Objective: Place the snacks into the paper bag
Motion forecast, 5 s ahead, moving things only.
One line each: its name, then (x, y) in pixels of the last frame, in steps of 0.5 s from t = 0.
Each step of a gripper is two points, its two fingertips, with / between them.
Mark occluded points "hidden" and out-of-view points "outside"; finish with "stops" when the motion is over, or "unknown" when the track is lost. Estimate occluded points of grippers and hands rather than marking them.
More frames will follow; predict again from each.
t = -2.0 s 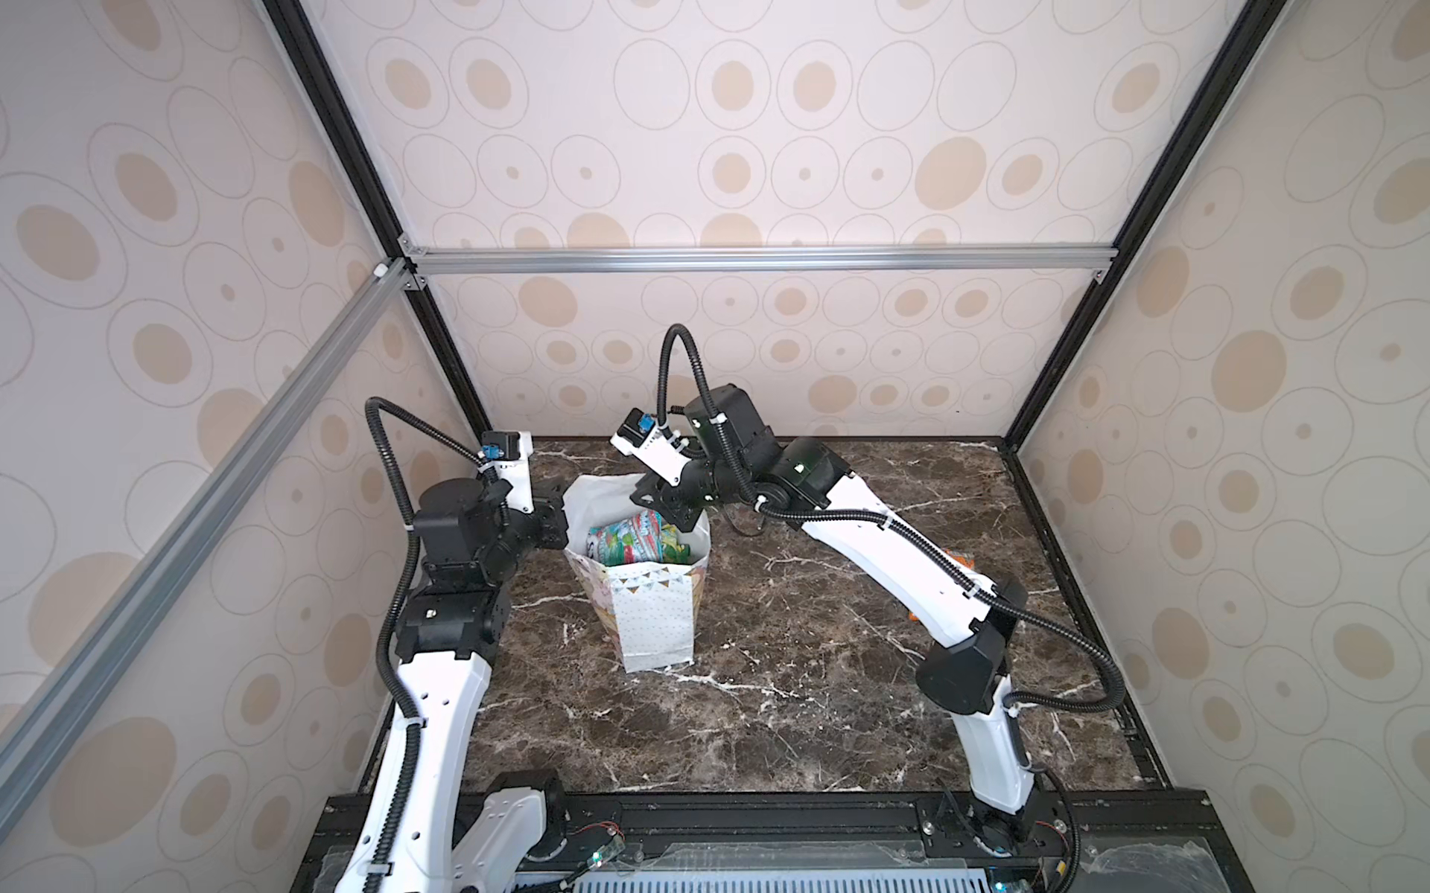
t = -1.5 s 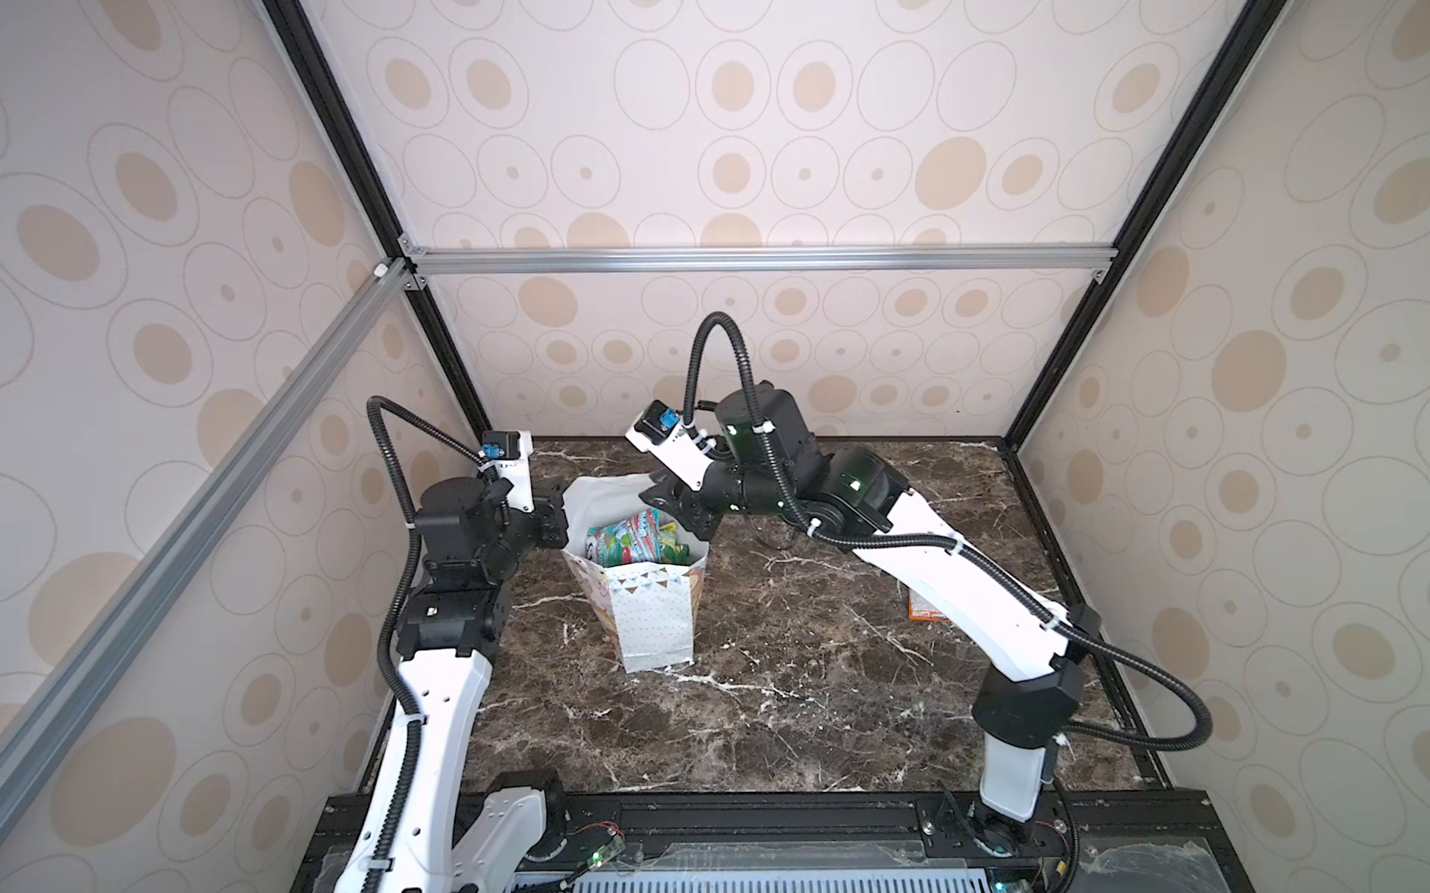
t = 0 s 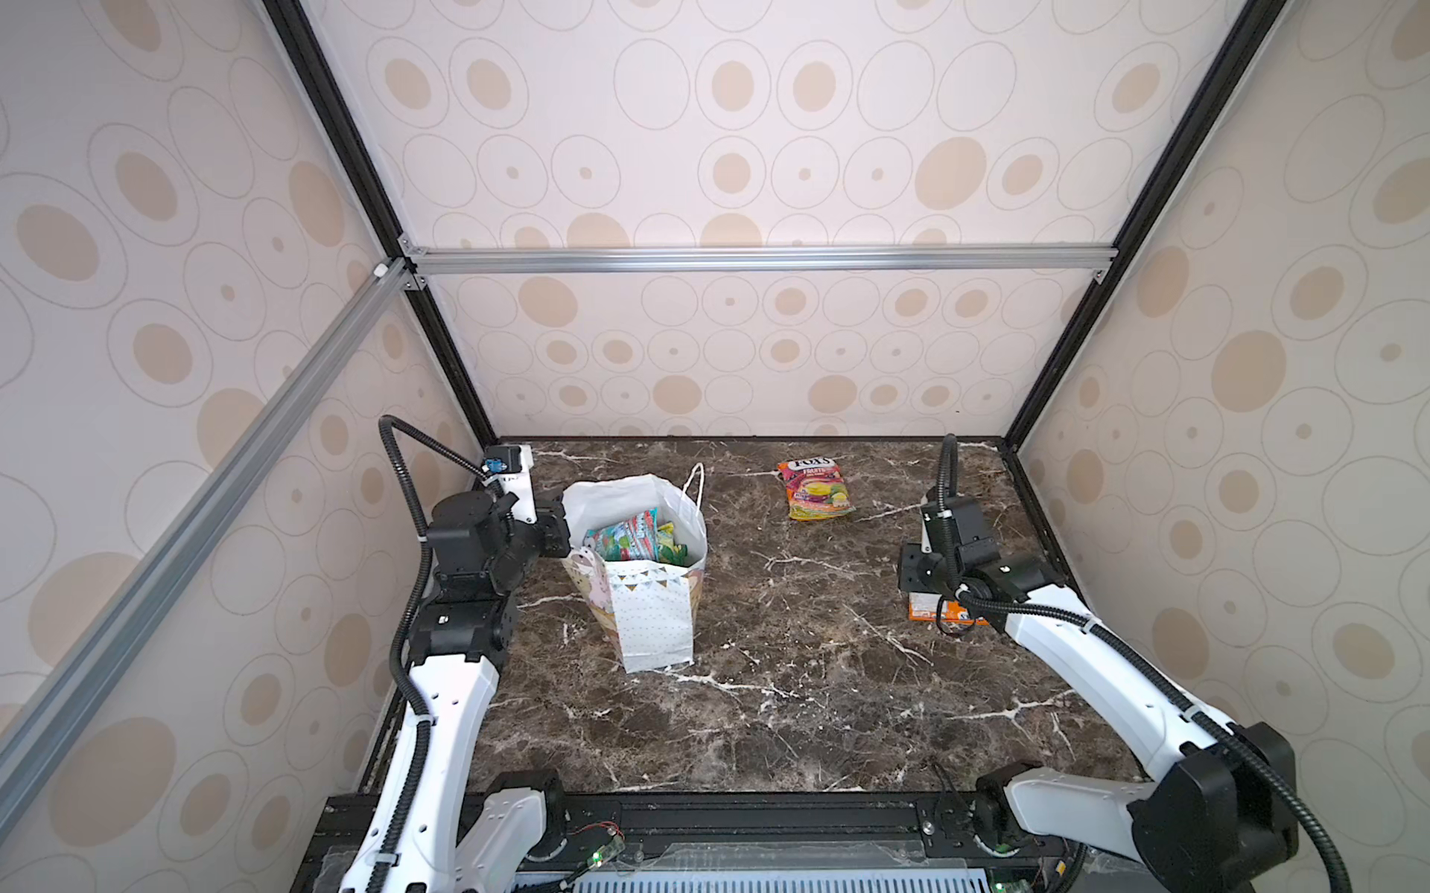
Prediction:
robot's right gripper: (902, 562)/(928, 564) (914, 575)/(945, 582) (914, 557)/(946, 564) (910, 552)/(941, 552) (901, 555)/(932, 547) (897, 560)/(926, 548) (897, 558)/(919, 548) (902, 556)/(907, 554) (901, 557)/(902, 557) (892, 560)/(894, 560) (890, 551)/(891, 551)

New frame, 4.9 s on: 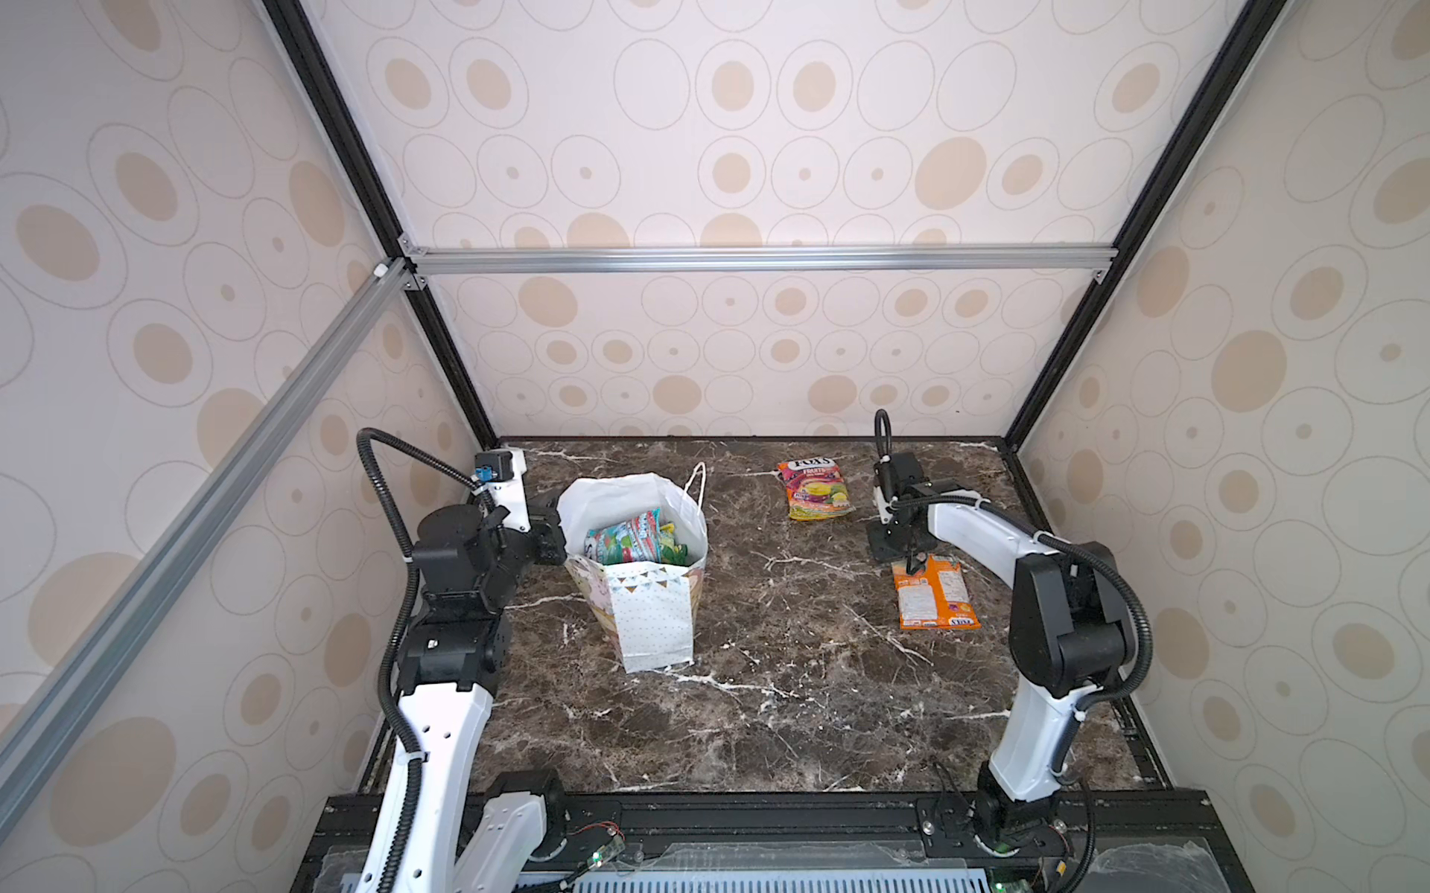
orange and white snack packet: (934, 594) (934, 594) (934, 594) (934, 594) (934, 594) (936, 594) (925, 603) (916, 603) (903, 598) (893, 579) (880, 565)
robot's right gripper: (890, 552)/(891, 552) (886, 549)/(907, 545) (884, 573)/(912, 556) (883, 569)/(909, 551) (892, 563)/(909, 552) (896, 560)/(897, 559) (894, 556)/(895, 555) (894, 549)/(895, 549) (900, 540)/(902, 540) (899, 520)/(900, 520) (889, 511)/(890, 511)

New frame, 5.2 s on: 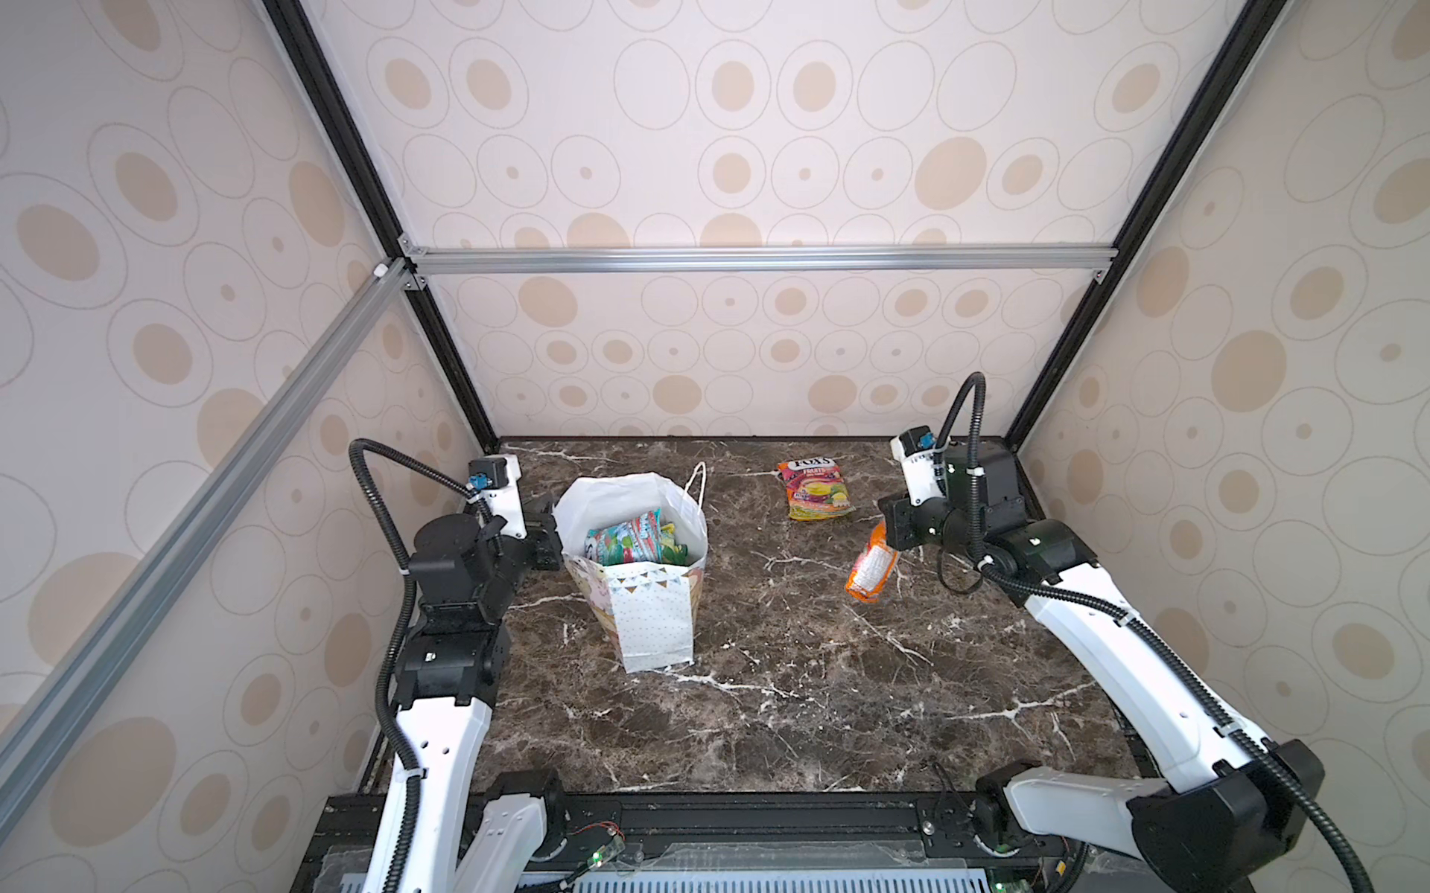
orange and white snack packet: (874, 560) (831, 529) (788, 499) (732, 477) (688, 474) (658, 480) (658, 506) (672, 518) (672, 534) stops
robot's right gripper: (881, 503)/(882, 502) (852, 455)/(854, 455) (798, 427)/(800, 426) (715, 411)/(716, 410) (657, 400)/(658, 398) (632, 405)/(633, 404) (628, 442)/(630, 441) (636, 460)/(637, 459) (632, 477)/(633, 476) (623, 480)/(639, 463) (655, 470)/(673, 451)

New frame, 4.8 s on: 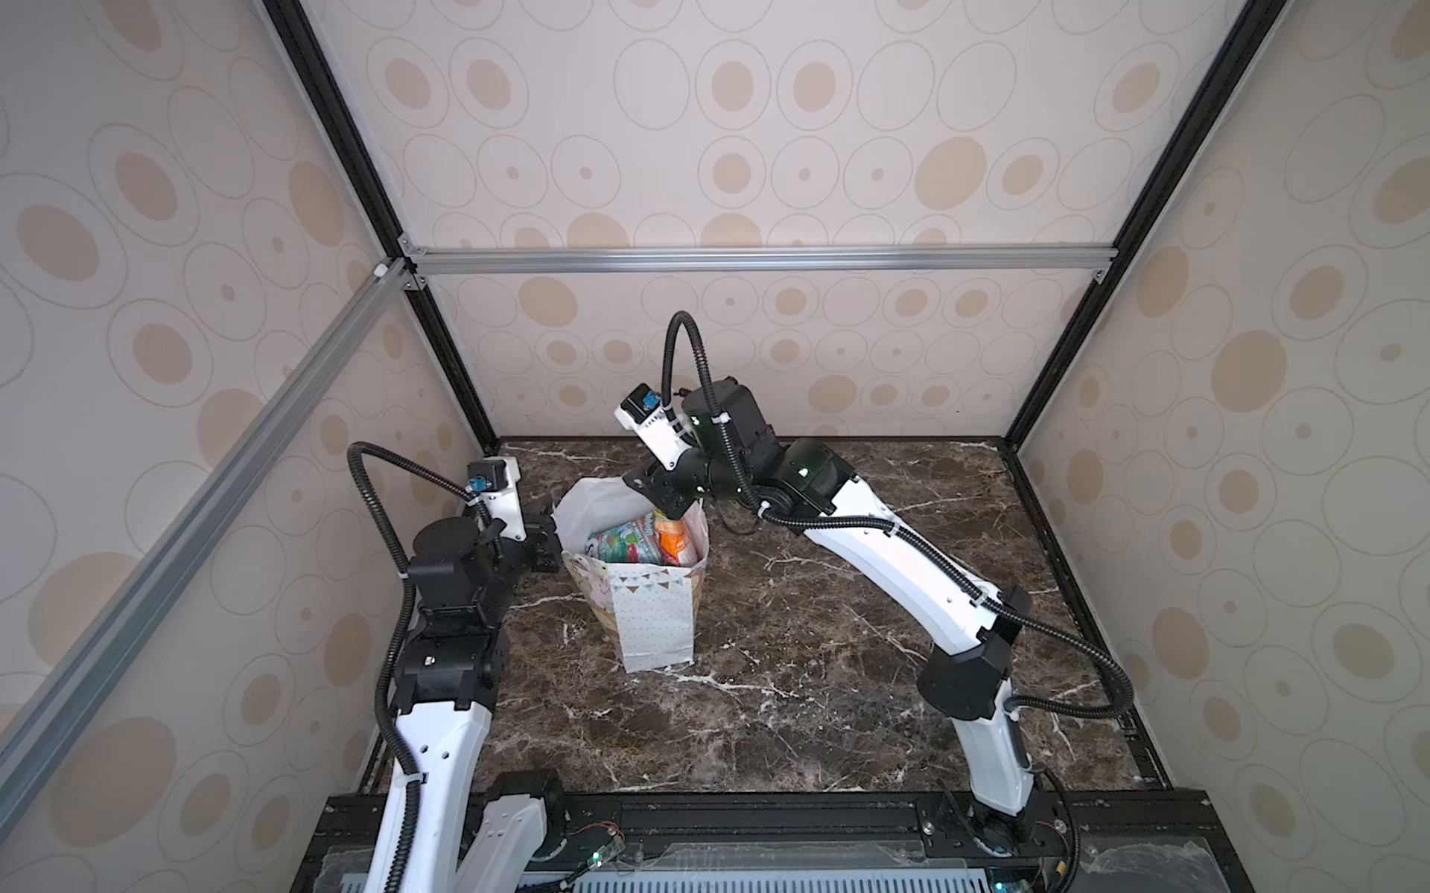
robot's right gripper: (625, 479)/(641, 462) (723, 448)/(745, 432) (843, 479)/(865, 476) (859, 502)/(879, 504) (865, 520)/(883, 524) (851, 530)/(869, 538) (843, 515)/(861, 524) (840, 515)/(857, 525) (837, 514)/(853, 524) (836, 510)/(847, 518) (840, 509)/(842, 509)

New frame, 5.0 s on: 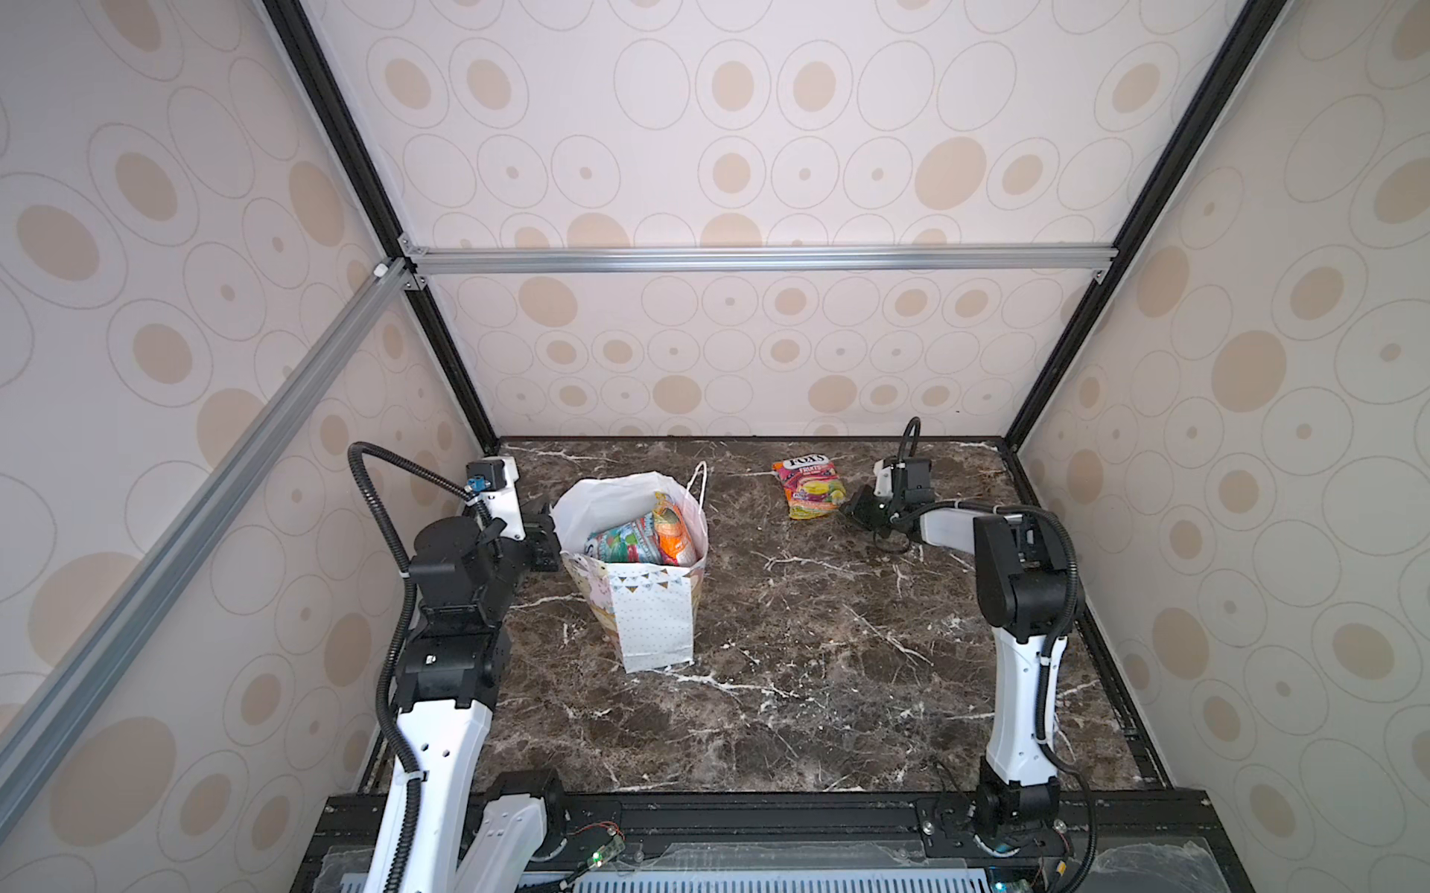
pink, yellow and orange candy packet: (809, 487) (818, 489) (828, 494) (833, 523) (827, 558) (827, 558) (827, 558) (827, 558) (824, 557) (825, 550) (855, 530)
robot's right gripper: (840, 509)/(841, 509) (849, 503)/(849, 504) (850, 489)/(851, 489) (843, 476)/(844, 477) (838, 457)/(850, 456) (866, 534)/(893, 537) (863, 553)/(886, 555) (861, 545)/(880, 548) (857, 549)/(869, 551) (861, 553)/(862, 553) (868, 518)/(869, 518)

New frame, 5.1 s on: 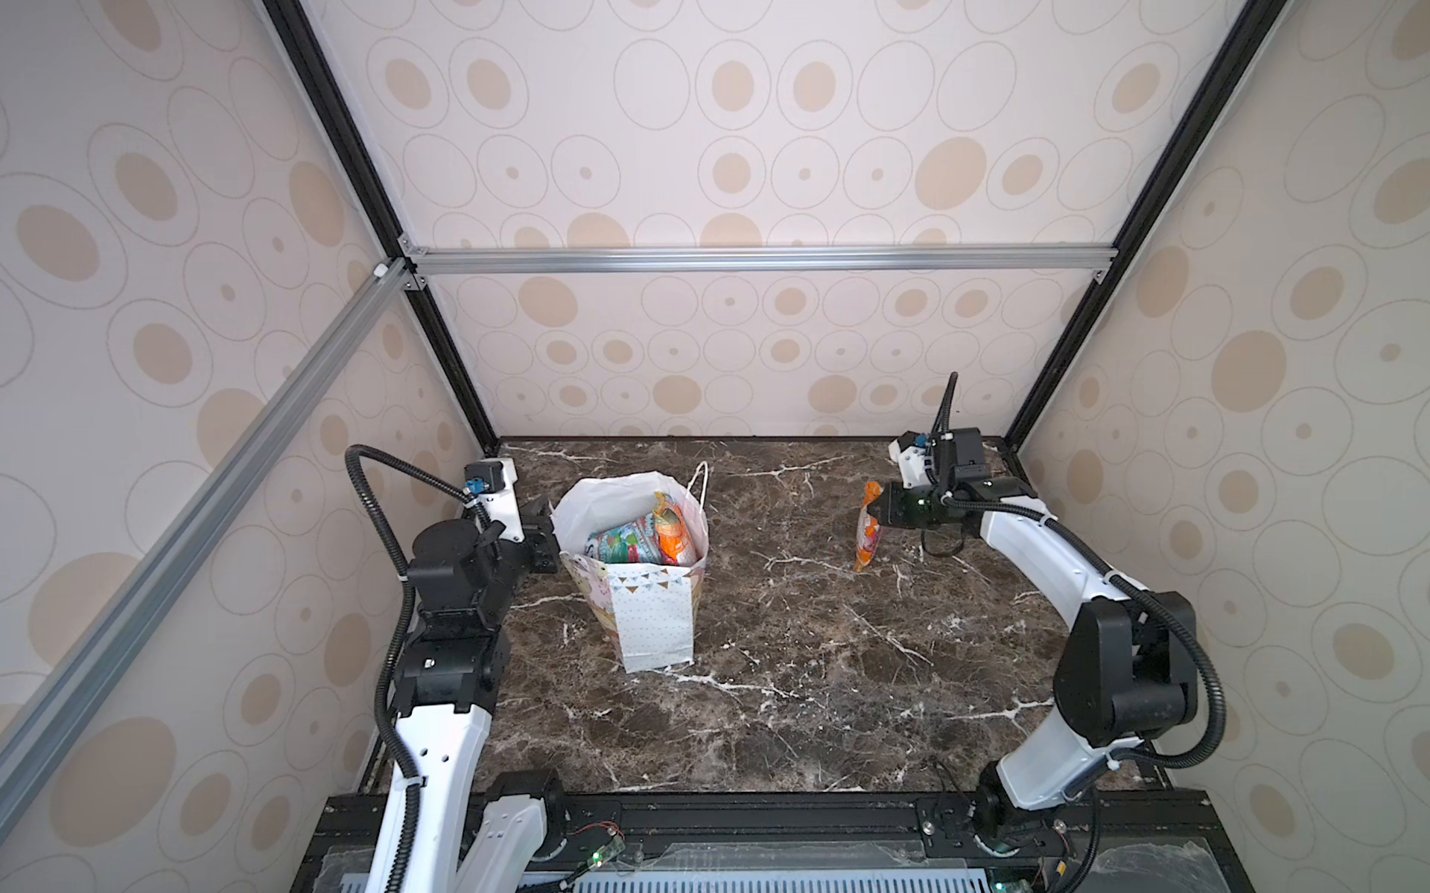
pink, yellow and orange candy packet: (869, 522) (838, 464) (827, 433) (764, 413) (715, 429) (662, 442) (631, 474) (625, 504) (632, 535) (637, 547) (640, 547)
robot's right gripper: (868, 510)/(869, 510) (854, 456)/(855, 456) (841, 413)/(842, 413) (770, 391)/(772, 390) (708, 399)/(709, 398) (650, 416)/(652, 415) (633, 445)/(635, 444) (624, 480)/(625, 479) (623, 486)/(643, 466) (713, 485)/(744, 465) (699, 501)/(732, 481)

